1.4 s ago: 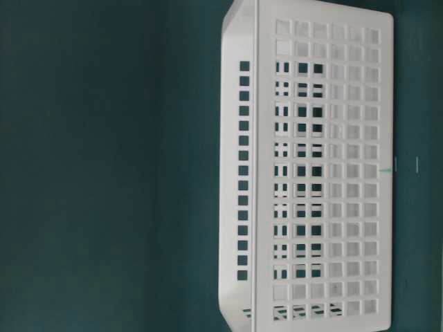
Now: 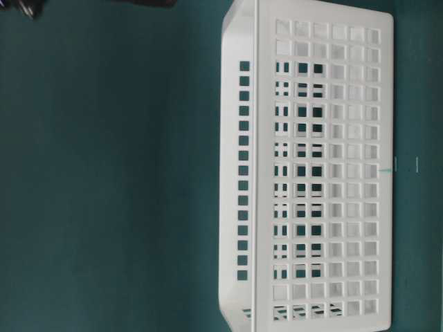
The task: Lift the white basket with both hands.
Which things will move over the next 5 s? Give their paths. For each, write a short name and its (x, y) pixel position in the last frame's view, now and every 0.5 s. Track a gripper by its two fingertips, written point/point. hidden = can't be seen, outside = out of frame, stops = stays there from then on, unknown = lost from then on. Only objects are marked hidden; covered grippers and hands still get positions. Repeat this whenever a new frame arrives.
left gripper: outside outside outside (170, 326)/(170, 330) (210, 302)/(210, 304) (261, 288)/(261, 290) (288, 286)/(288, 288) (288, 288)/(292, 294) (287, 292)/(296, 306) (285, 297)/(299, 317) (280, 300)/(293, 321)
right gripper: (176, 2)/(176, 0) (186, 8)/(186, 5) (195, 4)/(195, 1) (202, 27)/(202, 25) (231, 41)/(231, 39) (268, 45)/(268, 43) (293, 46)/(293, 44) (297, 46)/(299, 42) (295, 42)/(303, 36) (293, 40)/(305, 32) (289, 40)/(300, 32)

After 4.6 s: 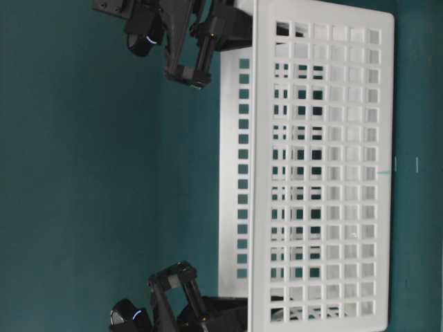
white plastic basket: (305, 169) (300, 170) (297, 170) (310, 170) (336, 169) (355, 169) (367, 169) (370, 170) (374, 171) stops
left gripper: (285, 298)/(298, 319) (278, 301)/(291, 322) (273, 308)/(287, 328) outside outside outside outside outside outside (352, 327)/(356, 331) outside
right gripper: (293, 41)/(305, 33) (288, 40)/(299, 32) (288, 35)/(292, 25) (296, 25)/(302, 15) (308, 9)/(324, 5) (323, 0)/(340, 0) (336, 0)/(353, 0) (346, 6)/(359, 4) (356, 11)/(364, 9) (367, 17)/(370, 13) (281, 12)/(282, 9)

